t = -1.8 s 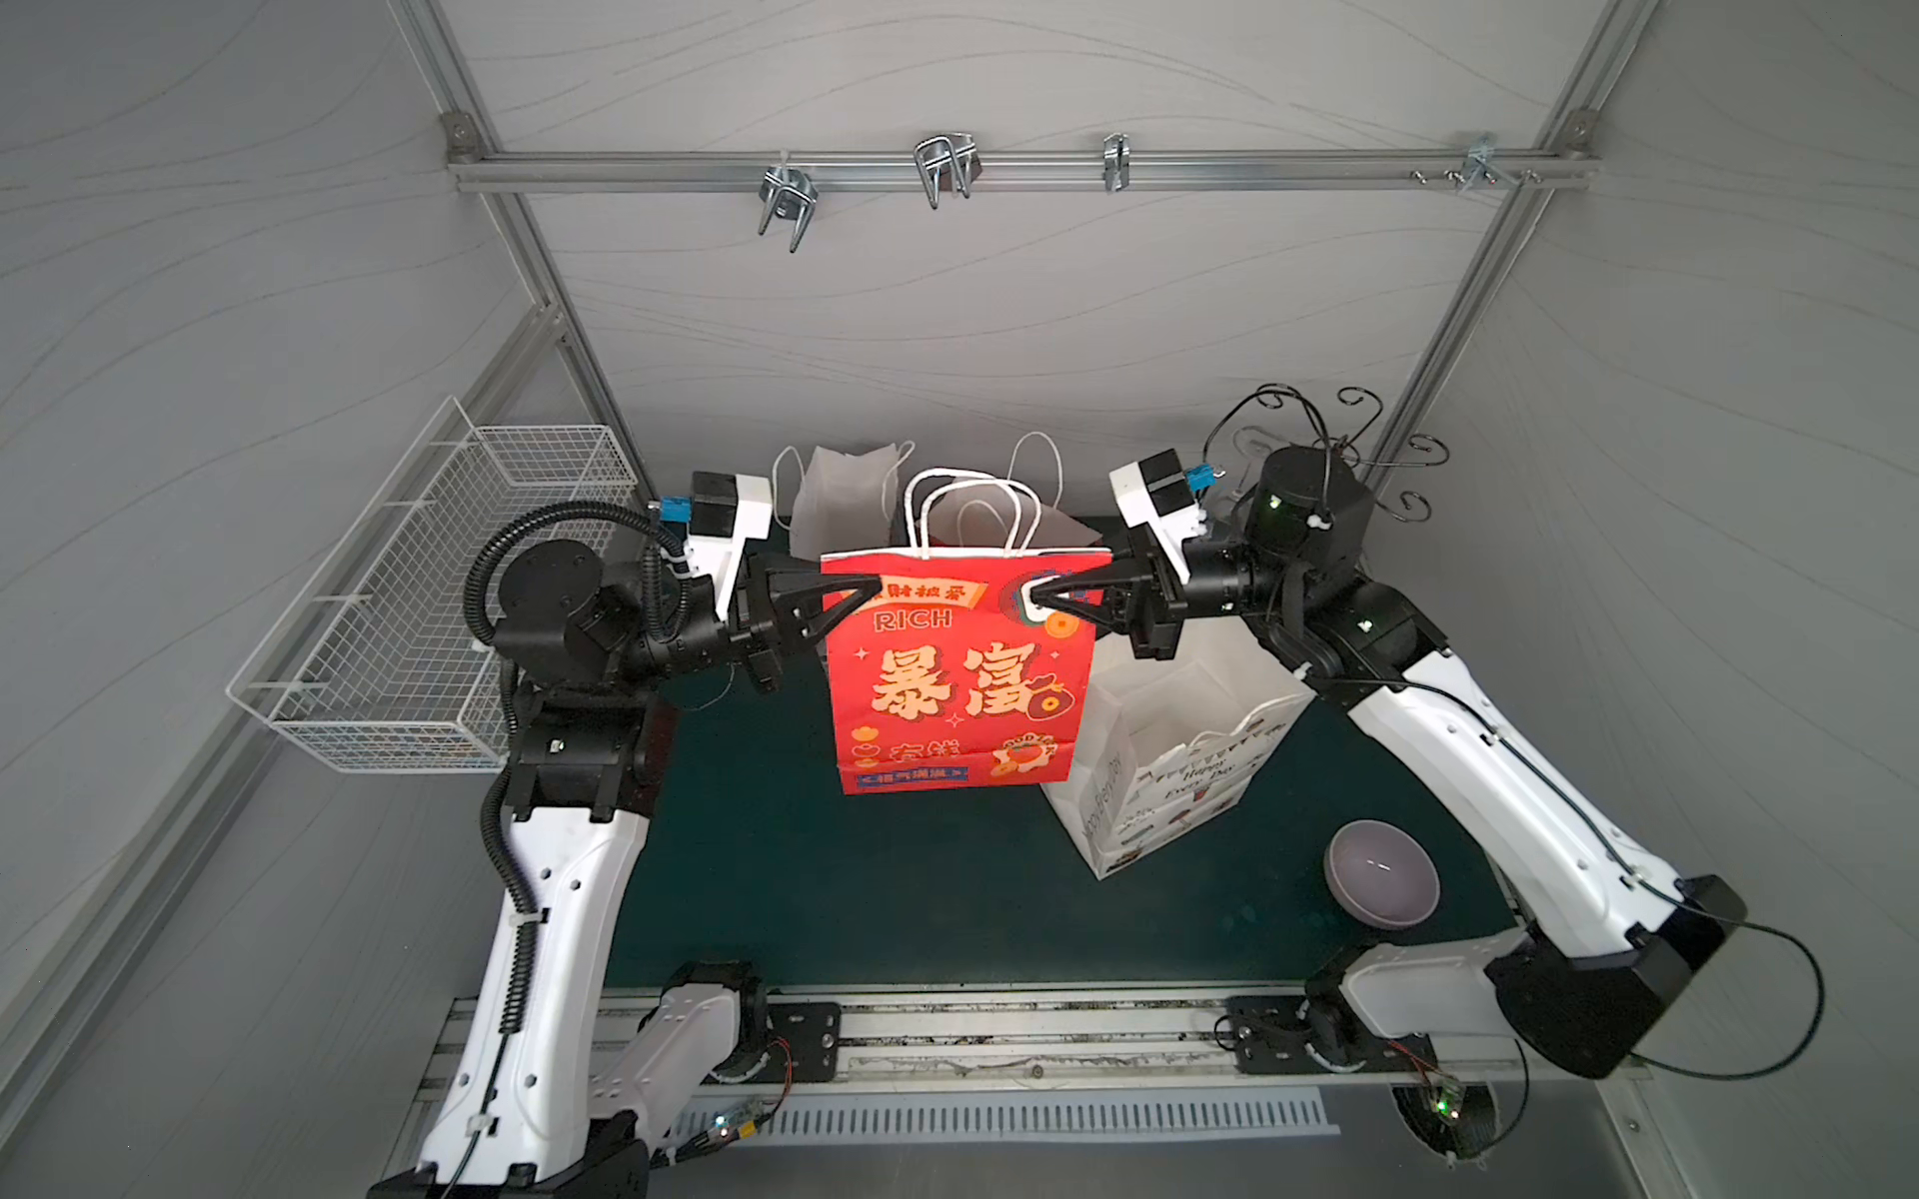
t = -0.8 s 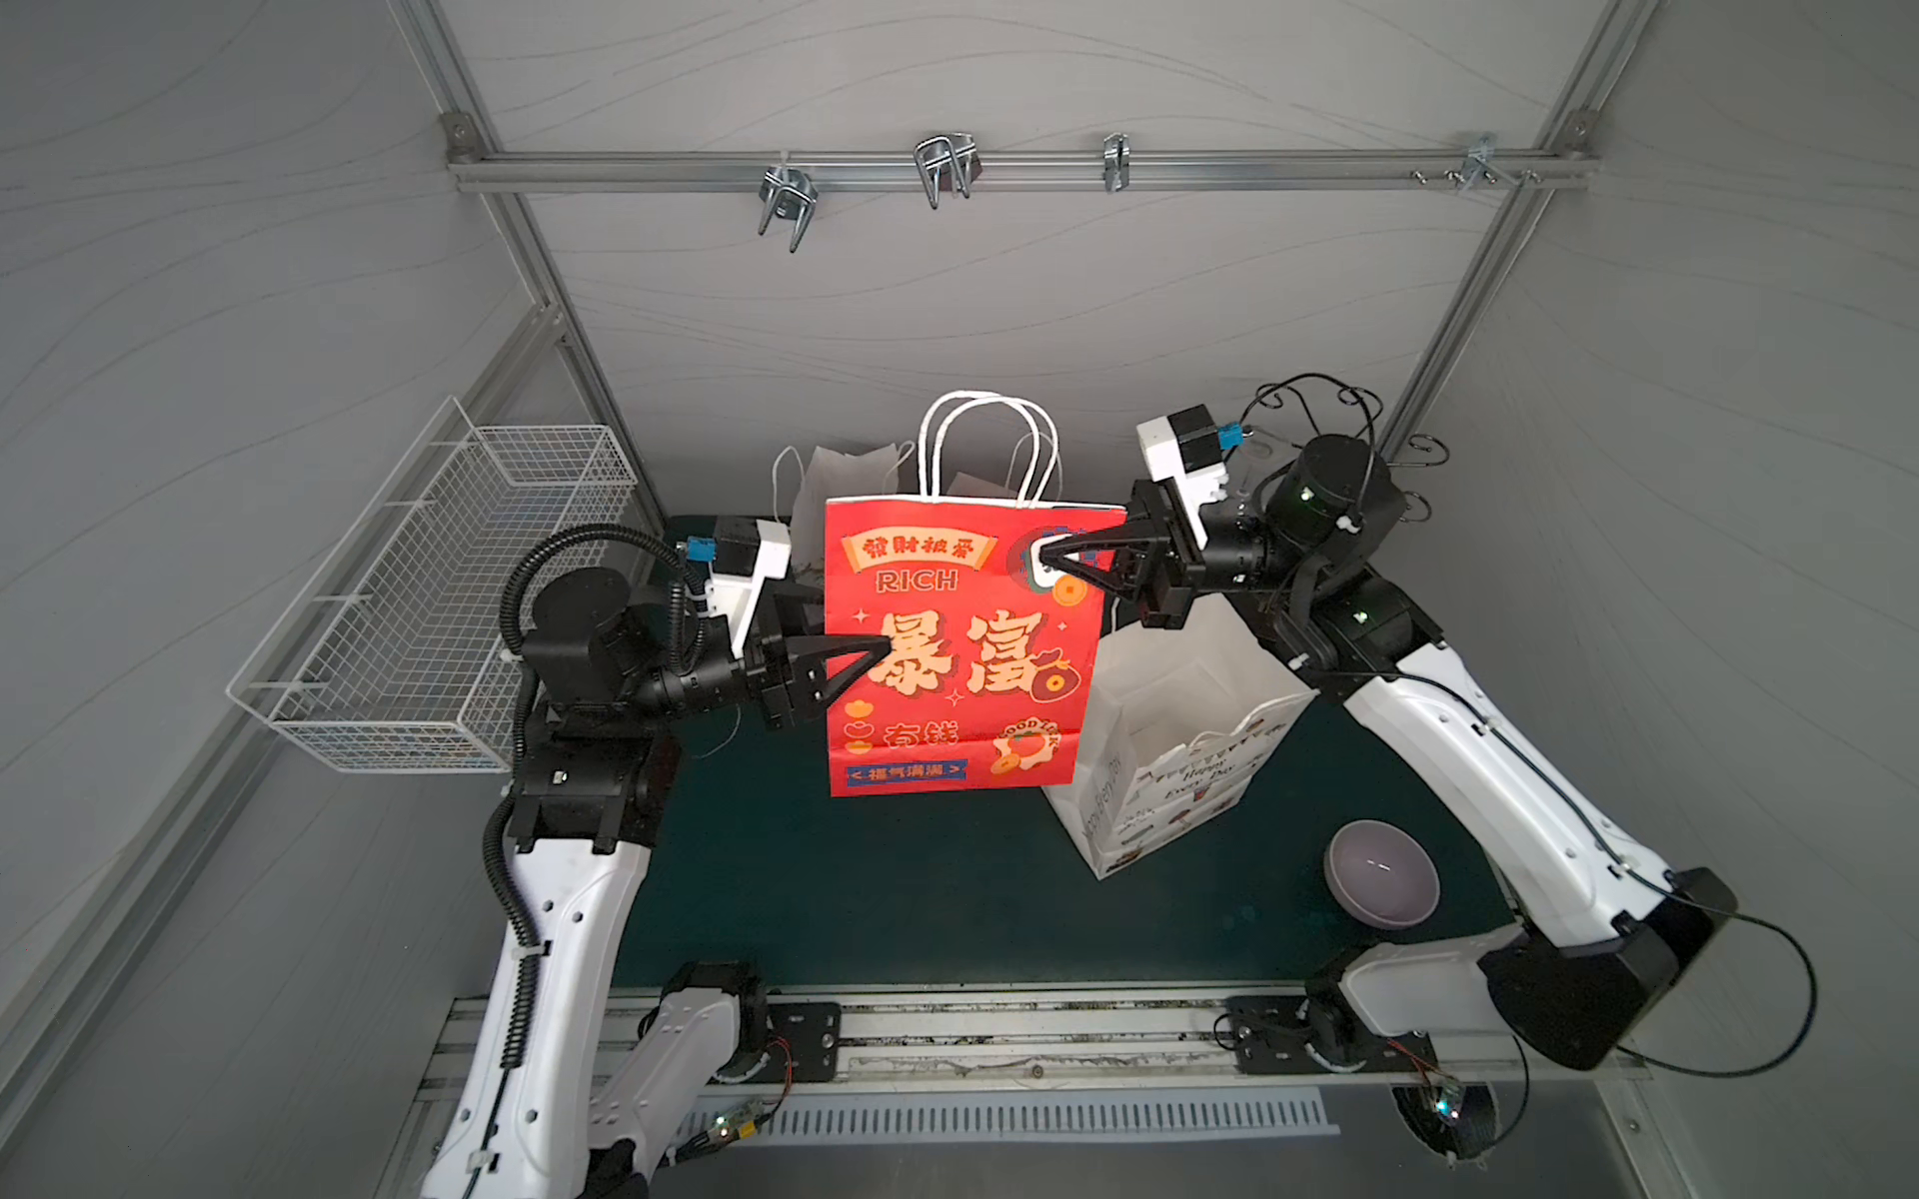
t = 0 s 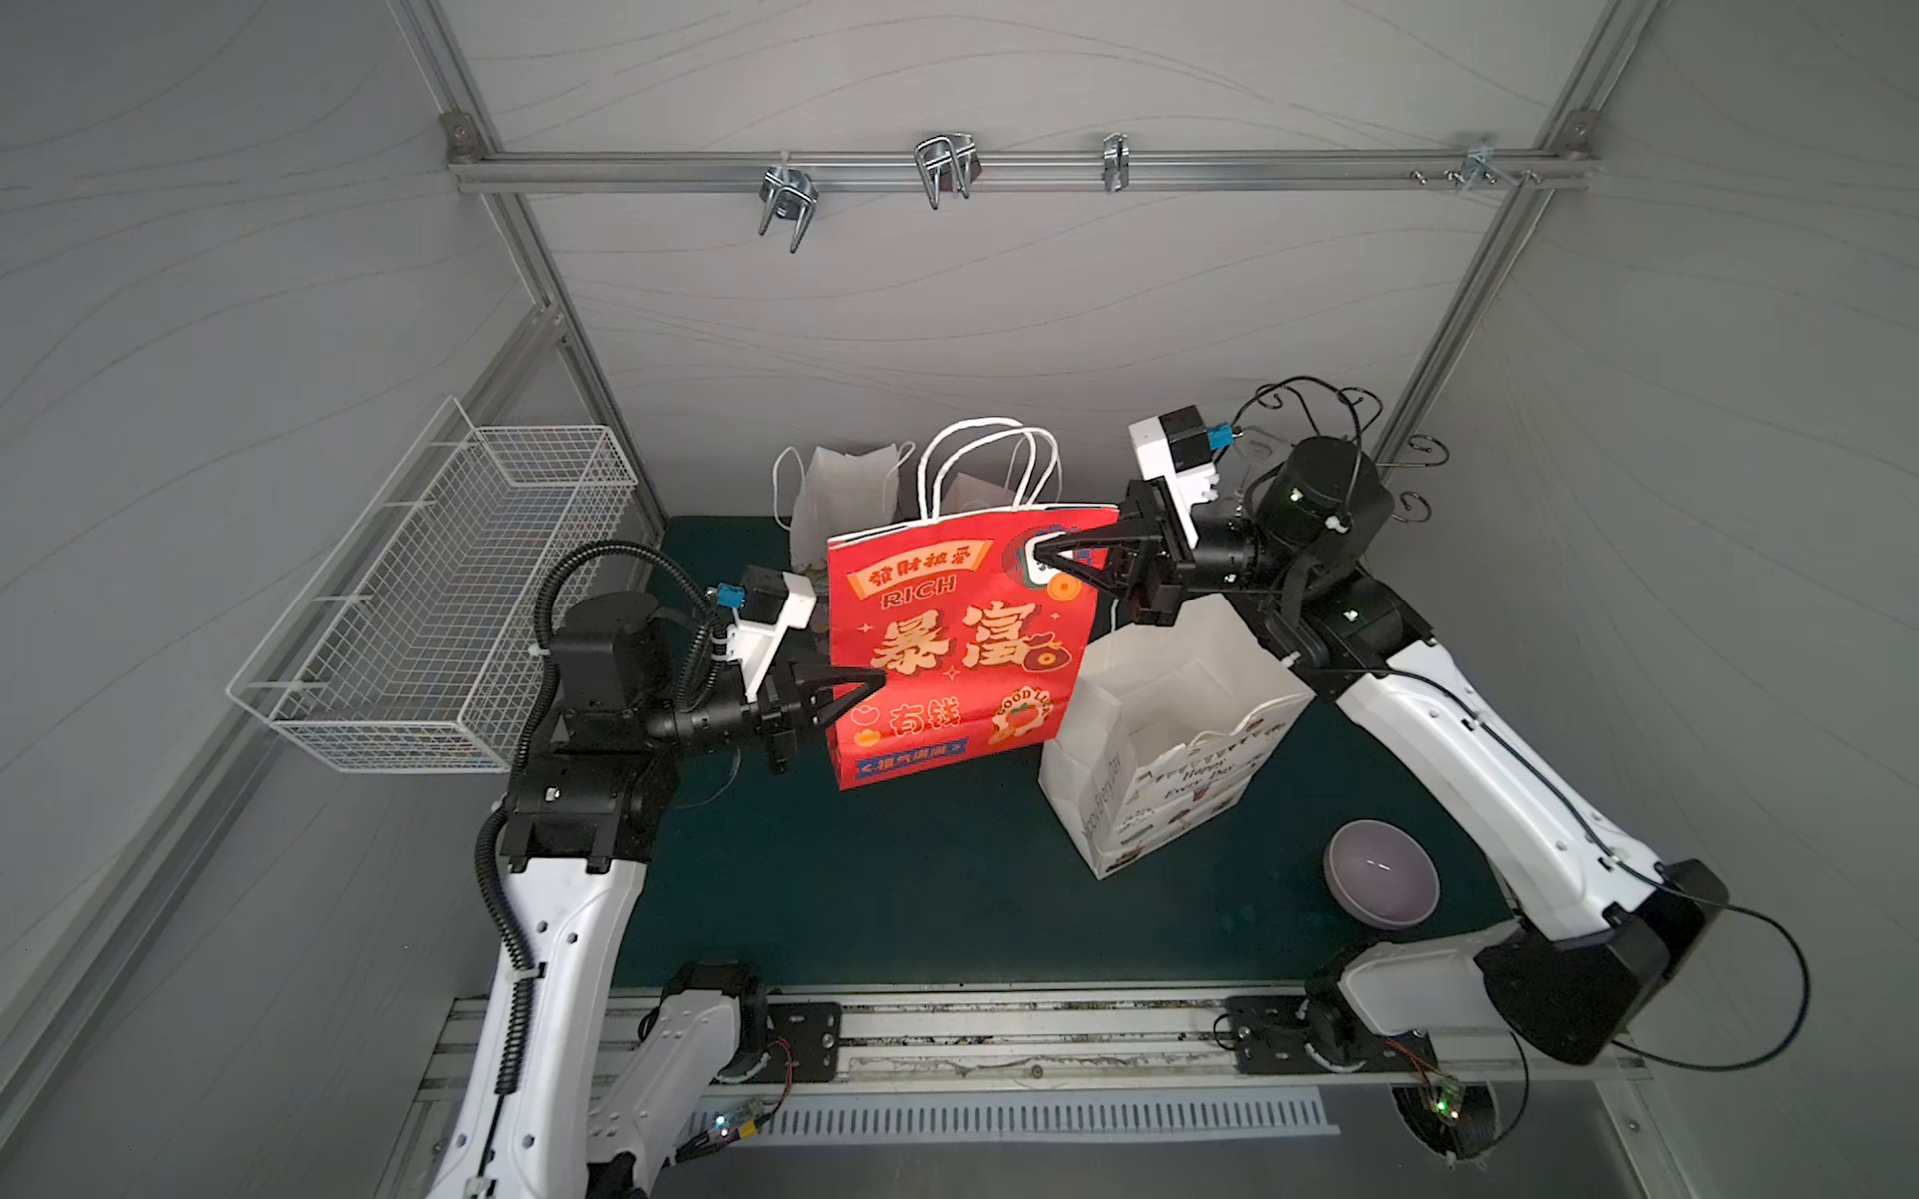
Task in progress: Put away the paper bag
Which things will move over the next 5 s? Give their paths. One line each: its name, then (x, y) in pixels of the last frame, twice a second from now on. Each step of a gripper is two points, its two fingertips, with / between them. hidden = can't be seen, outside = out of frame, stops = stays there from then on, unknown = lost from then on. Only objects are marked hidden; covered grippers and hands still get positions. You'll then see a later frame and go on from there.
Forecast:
red paper bag with gold characters: (965, 635) (963, 641) (956, 641) (945, 617) (950, 615) (953, 601) (941, 586) (911, 562) (889, 547) (913, 557) (934, 566)
robot's left gripper: (881, 676)/(881, 676) (877, 699)/(879, 703) (868, 623)/(887, 659) (877, 615)/(877, 615) (882, 612)/(882, 612) (880, 600)/(880, 600) (874, 587)/(874, 587) (868, 577)/(868, 577) (837, 575)/(837, 575) (854, 582)/(854, 582) (872, 597)/(872, 597)
robot's right gripper: (1039, 542)/(1039, 541) (1039, 543)/(1039, 541) (1029, 558)/(1029, 556) (1034, 574)/(1028, 542) (1039, 577)/(1034, 554) (1035, 599)/(1030, 578) (1036, 626)/(1030, 607) (1048, 643)/(1039, 614) (1094, 689)/(1104, 594) (1041, 688)/(1053, 595) (1053, 689)/(1051, 594)

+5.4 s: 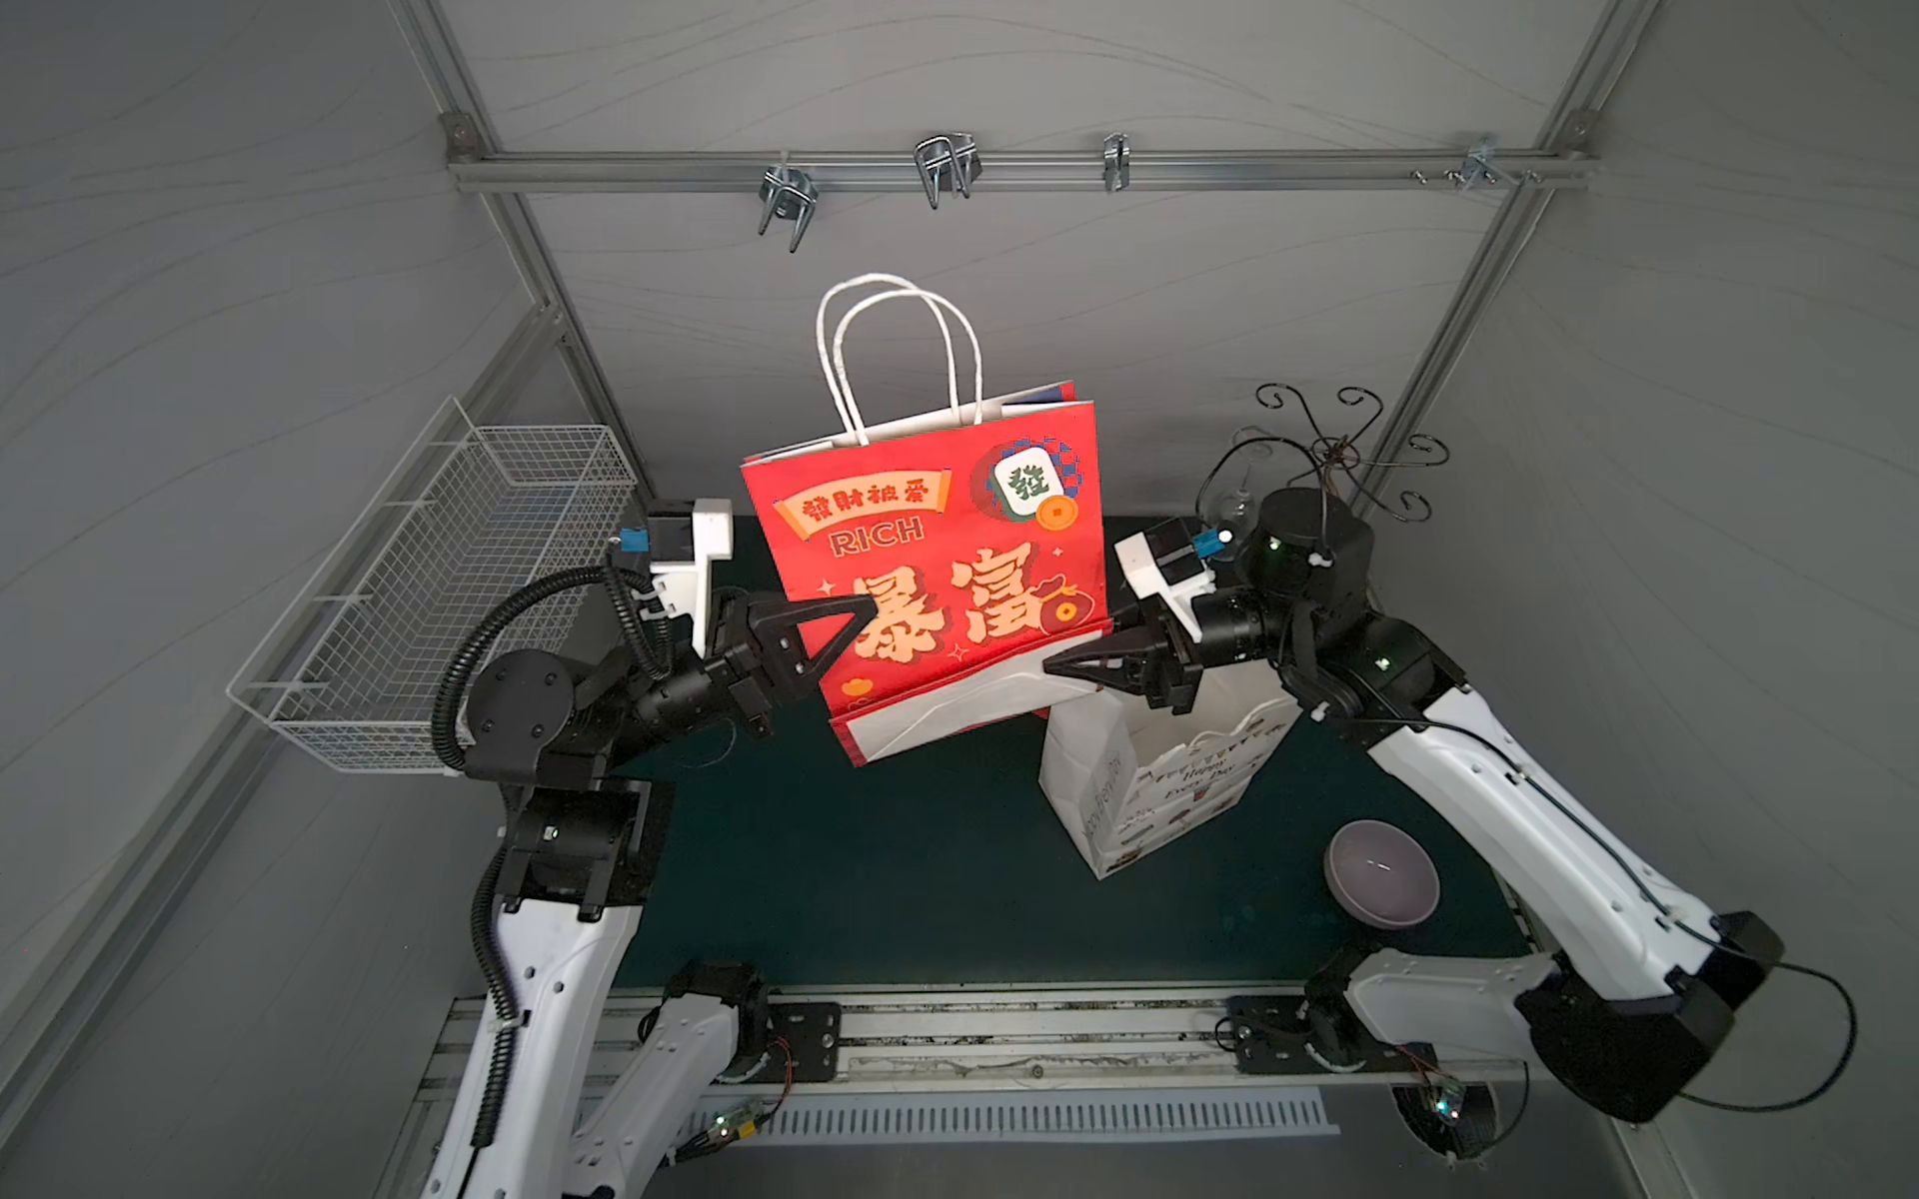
red paper bag with gold characters: (939, 564) (942, 547) (945, 531) (942, 548) (954, 570) (956, 594) (956, 611) (963, 635) (965, 643) (965, 639) (942, 585)
robot's left gripper: (873, 596)/(873, 596) (778, 593)/(832, 635) (860, 639)/(895, 674) (894, 641)/(895, 644) (902, 648)/(903, 648) (903, 667)/(903, 667) (904, 684)/(904, 684) (905, 701)/(905, 701) (908, 712)/(908, 712) (908, 714)/(908, 714) (886, 664)/(886, 664)
robot's right gripper: (1046, 664)/(1042, 649) (1048, 612)/(1048, 609) (1040, 634)/(1039, 632) (1037, 646)/(1036, 644) (1039, 632)/(1038, 630) (1041, 607)/(1040, 605) (1042, 590)/(1042, 588) (1046, 583)/(1044, 565) (1052, 552)/(1052, 536) (1058, 530)/(1058, 528) (1077, 632)/(1088, 561)

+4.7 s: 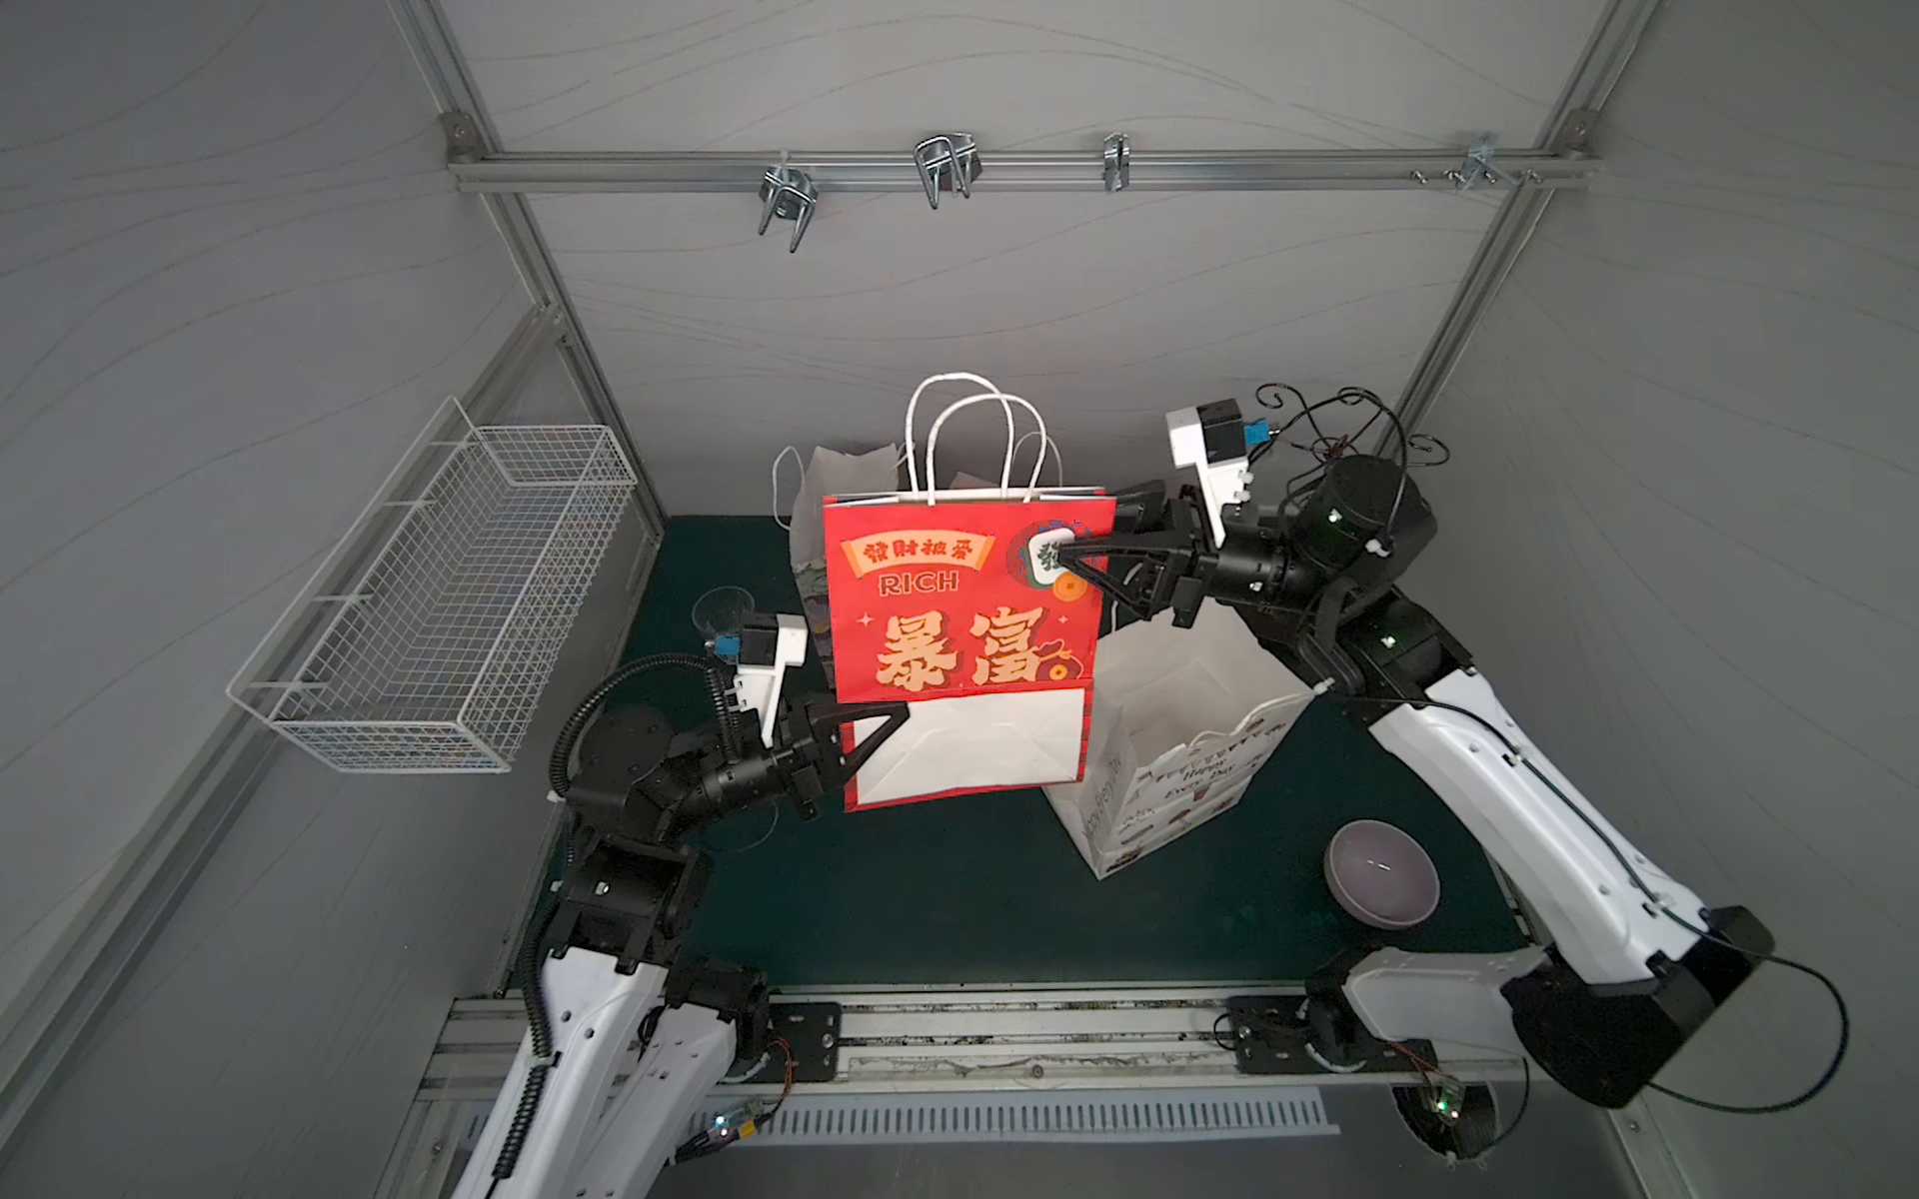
red paper bag with gold characters: (965, 638) (930, 558) (930, 555) (933, 570) (938, 588) (941, 603) (943, 610) (916, 647) (862, 713) (858, 802) (827, 840)
robot's left gripper: (905, 703)/(905, 703) (886, 651)/(886, 651) (885, 644)/(885, 645) (881, 631)/(881, 631) (867, 599)/(868, 600) (845, 552)/(852, 561) (820, 511)/(829, 521) (763, 485)/(799, 508) (590, 567)/(659, 515) (589, 656)/(656, 595) (635, 681)/(693, 622)
robot's right gripper: (1064, 548)/(1066, 509) (1051, 677)/(1050, 607) (1034, 638)/(1033, 636) (1040, 645)/(1040, 643) (1043, 657)/(1043, 655) (1047, 671)/(1046, 669) (1049, 679)/(1049, 678) (1048, 685)/(1047, 683) (958, 764)/(959, 763) (885, 856)/(887, 854) (877, 886)/(879, 885)

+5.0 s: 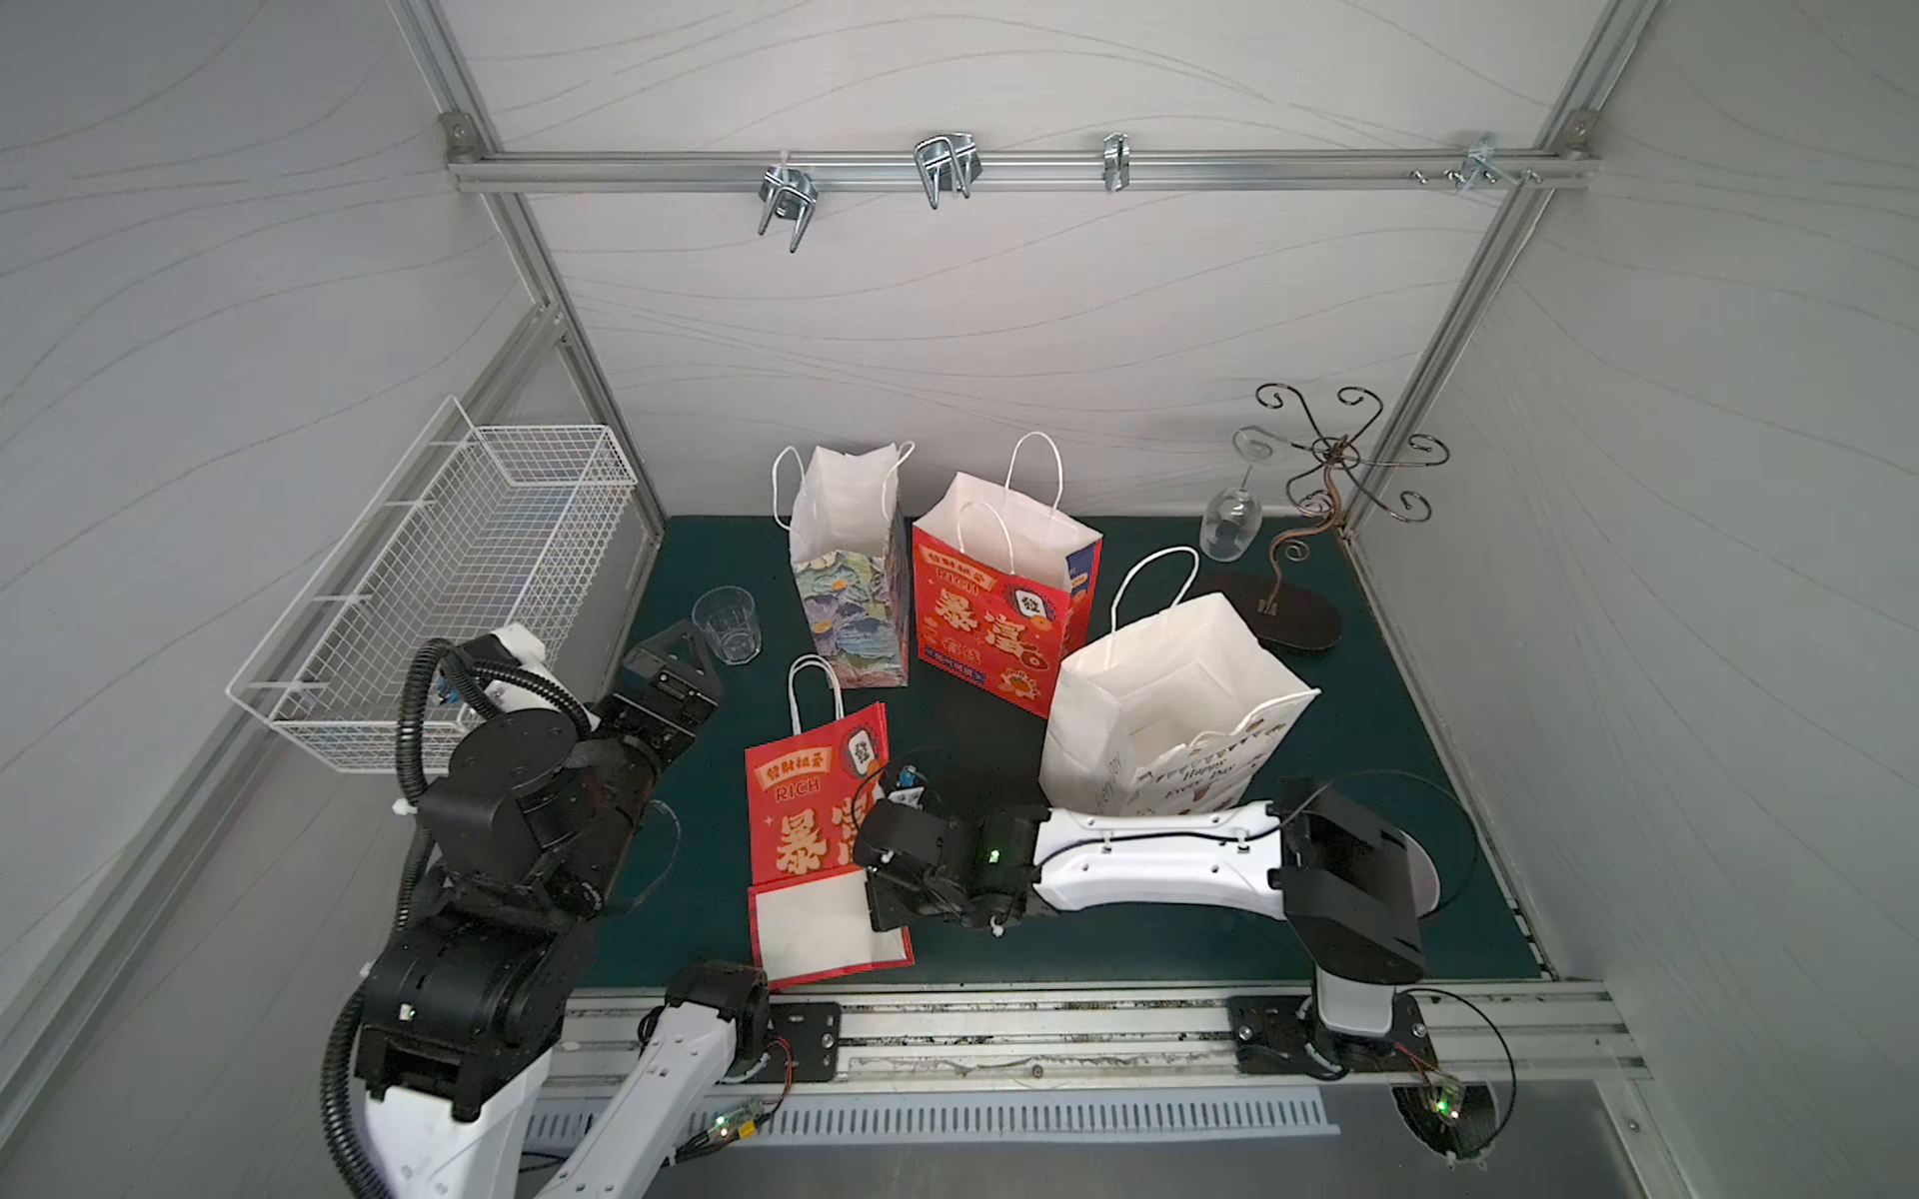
red paper bag with gold characters: (825, 842) (864, 836) stops
white Happy Every Day paper bag: (1169, 731) (1169, 731) (1169, 731) (1169, 731) (1169, 731) (1169, 731) (1169, 731) (1169, 734) (1169, 737) (1146, 750) (1118, 743)
robot's left gripper: (636, 683)/(694, 624) (638, 706)/(695, 647) (681, 691)/(741, 643) (808, 627)/(861, 617) (990, 679)/(1041, 721) (1106, 680)/(1149, 768) (1152, 716)/(1177, 793) (1157, 743)/(1167, 776) (1155, 767)/(1155, 767) (1097, 767)/(1097, 767) (1089, 730)/(1093, 790)
robot's right gripper: (881, 884)/(882, 883) (910, 876)/(940, 872) (907, 847)/(972, 825) (1057, 699)/(1108, 673) (1224, 612)/(1289, 605) (1298, 637)/(1368, 660) (1321, 637)/(1393, 662) (1333, 638)/(1408, 663) (1348, 646)/(1425, 671) (1337, 668)/(1414, 686) (1324, 671)/(1398, 686)

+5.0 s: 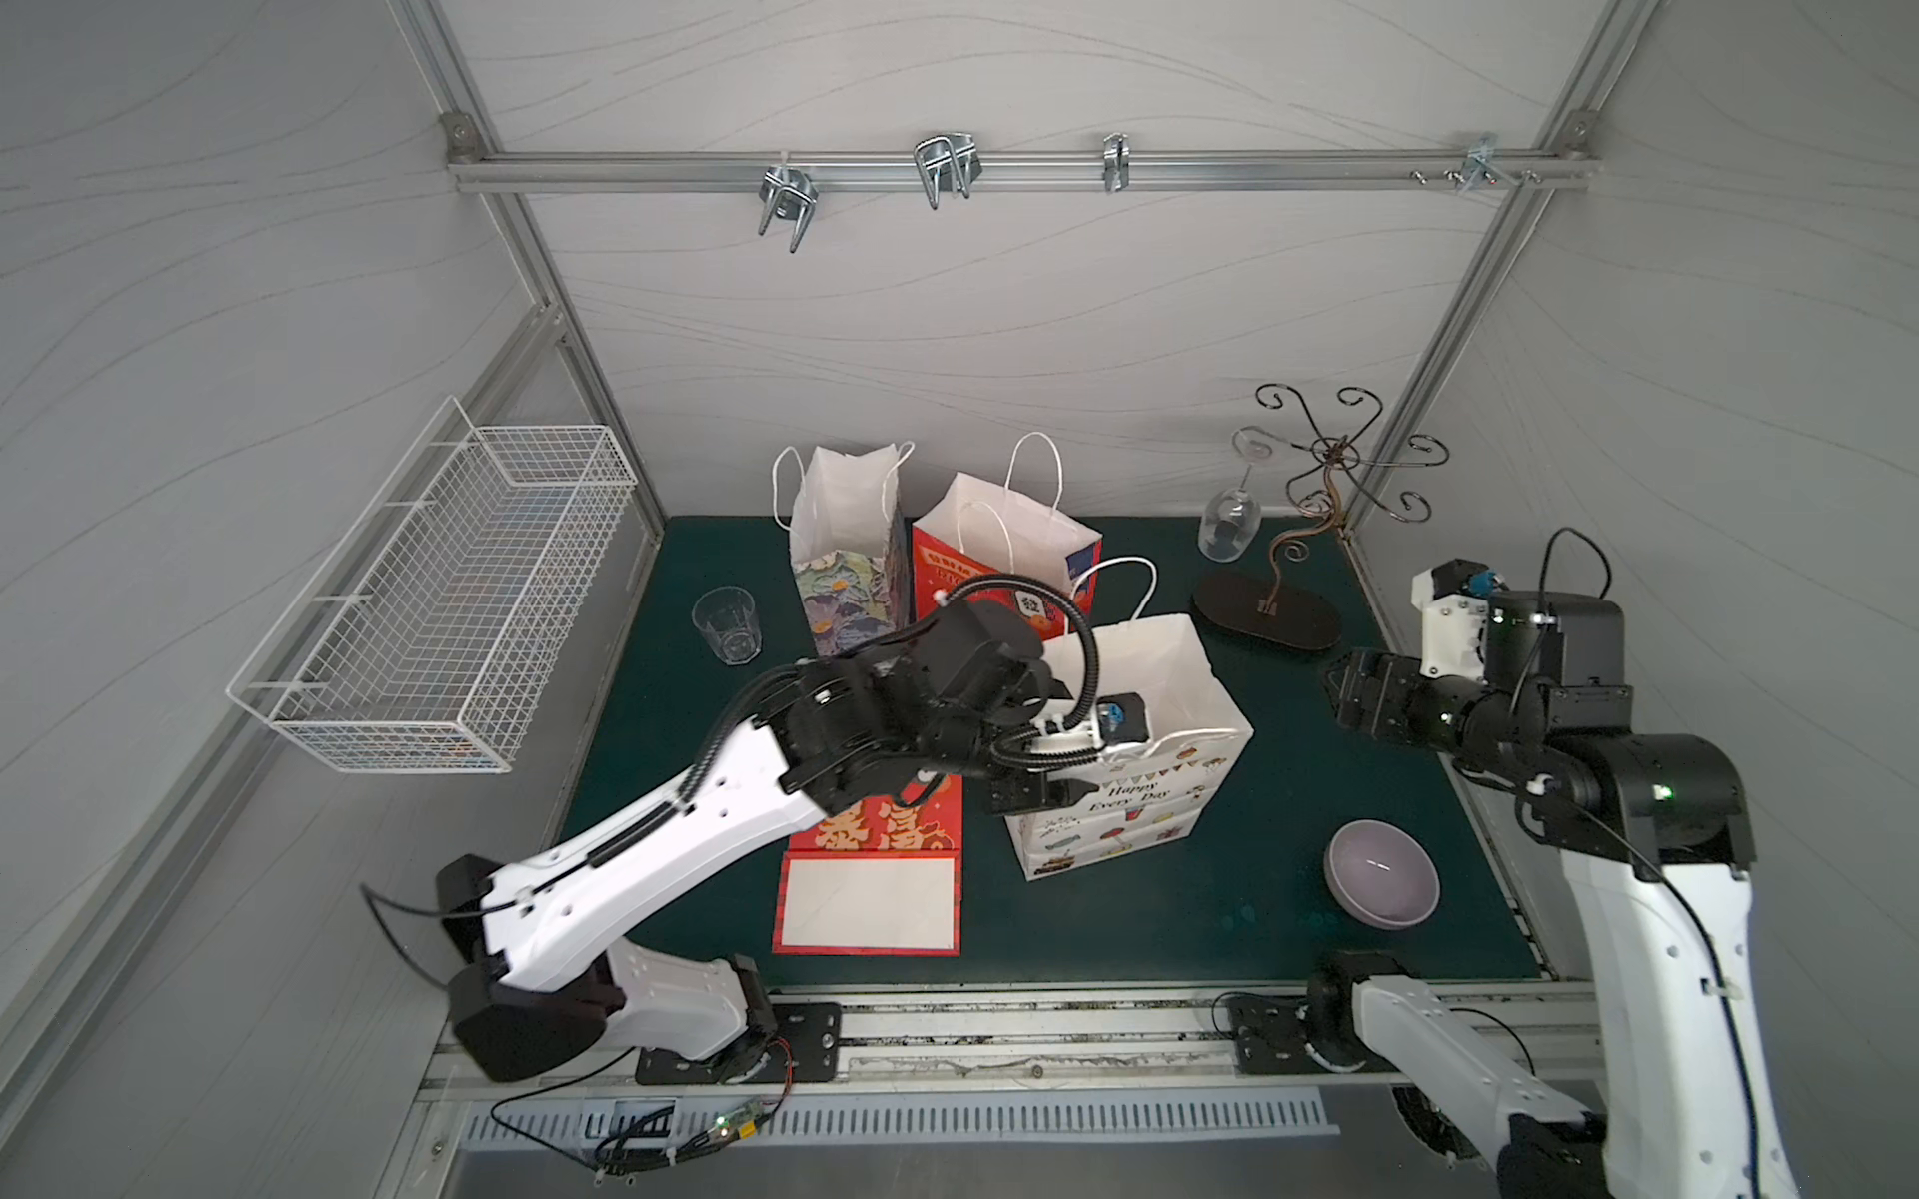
robot's left gripper: (1089, 730)/(1093, 790) (956, 762)/(994, 808) (977, 782)/(1016, 828) (999, 749)/(1034, 799) (1002, 749)/(1031, 795) (1010, 756)/(1032, 791) (1011, 756)/(1033, 796) (986, 792)/(1016, 830) (1009, 795)/(1036, 826) (1041, 761)/(1054, 791) (1034, 753)/(1042, 768)
robot's right gripper: (1324, 671)/(1398, 686) (1284, 728)/(1361, 706) (1240, 805)/(1288, 743) (1197, 822)/(1217, 758) (1185, 824)/(1202, 754) (1160, 837)/(1163, 771) (1178, 824)/(1195, 759) (1173, 824)/(1189, 762) (1170, 829)/(1184, 769) (1171, 833)/(1184, 771) (1185, 852)/(1205, 785)

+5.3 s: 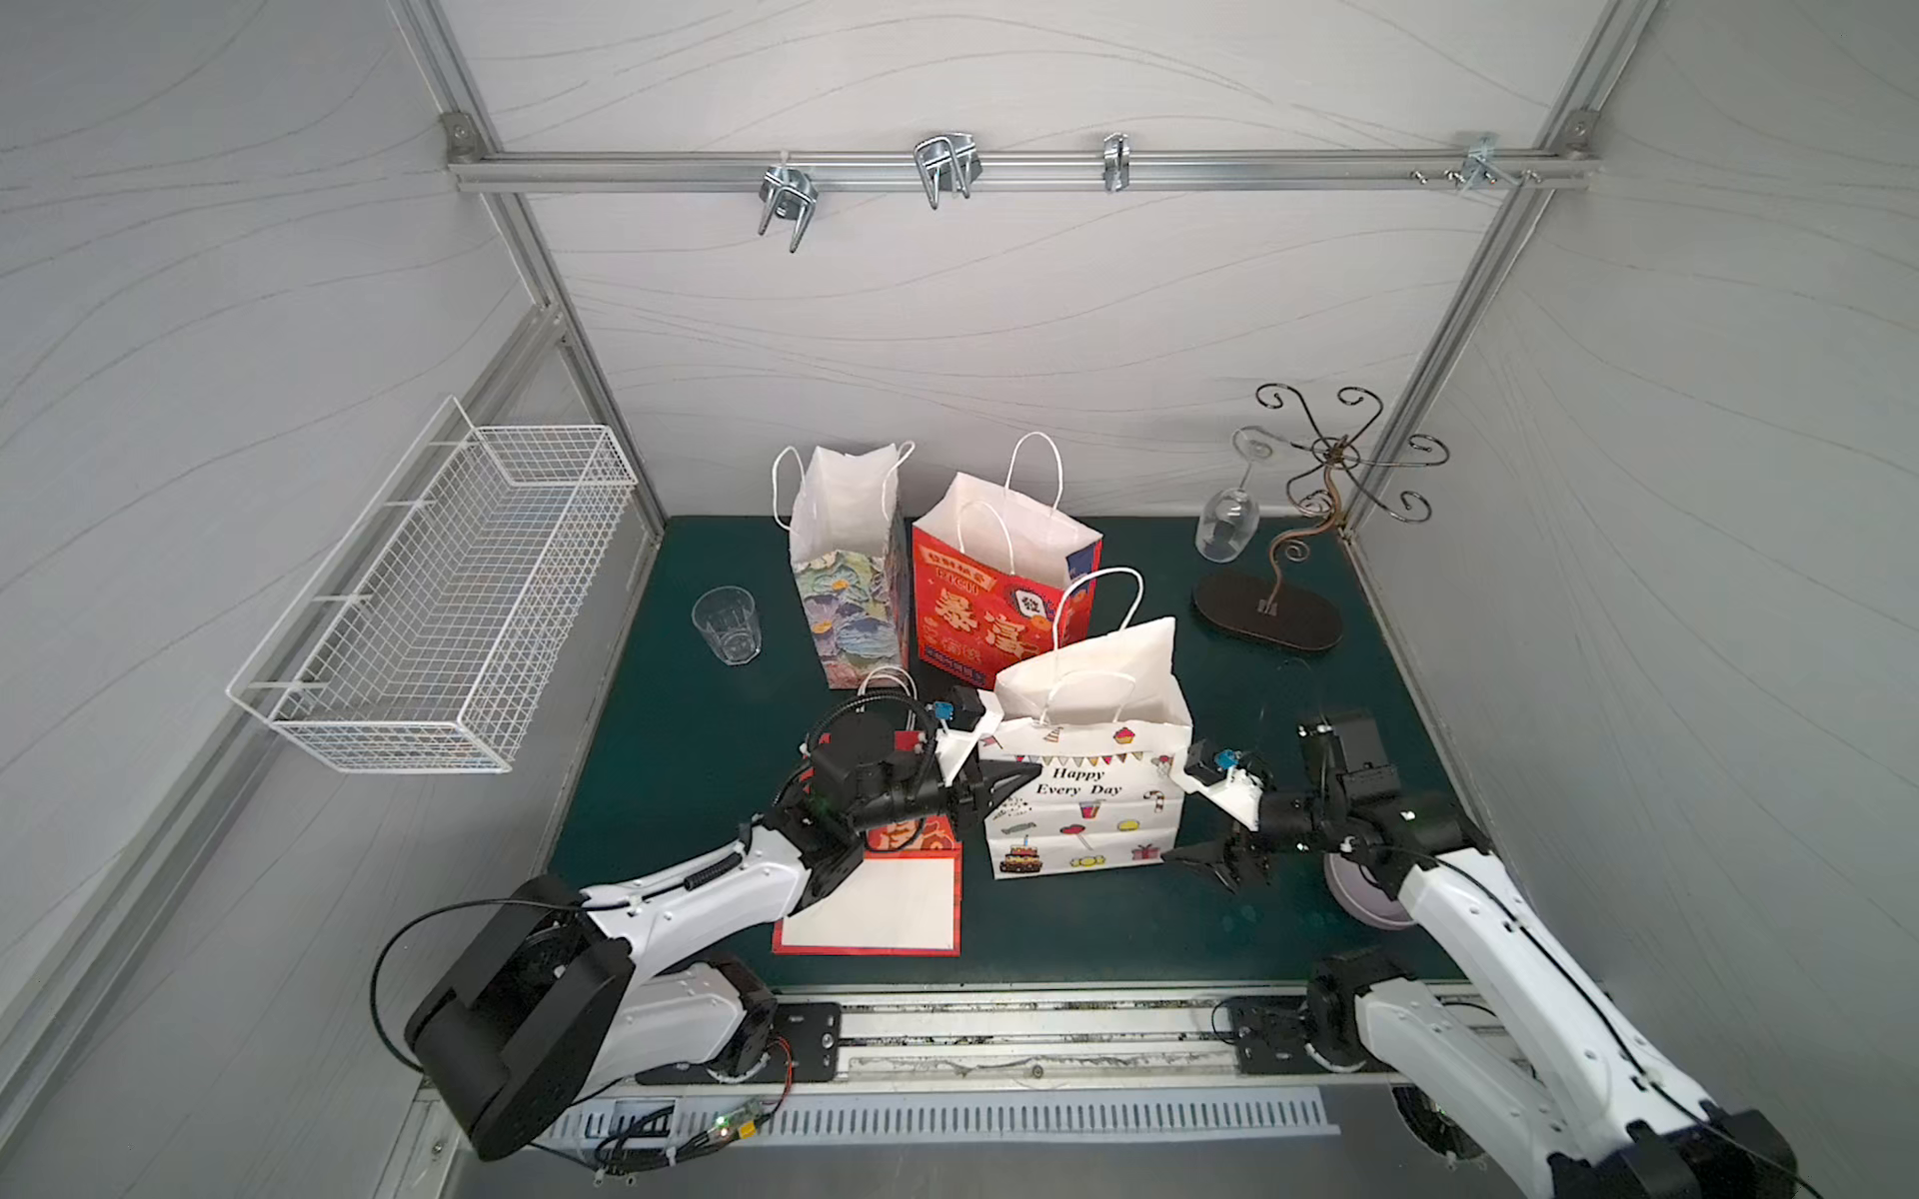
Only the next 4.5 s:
robot's left gripper: (1033, 755)/(1040, 769) (1034, 758)/(1040, 771) (1036, 759)/(1042, 770) (1036, 758)/(1042, 770) (1039, 755)/(1044, 767) (1042, 753)/(1047, 764) (1042, 751)/(1048, 762) (1042, 751)/(1048, 762) (1041, 748)/(1047, 760) (988, 698)/(1019, 743)
robot's right gripper: (1166, 855)/(1180, 793) (1146, 841)/(1159, 780) (1132, 831)/(1140, 769) (1140, 782)/(1177, 763) (1110, 805)/(1135, 794) (1115, 815)/(1130, 763) (1180, 768)/(1227, 702) (1151, 762)/(1174, 700) (1144, 738)/(1146, 720) (1155, 731)/(1156, 729)

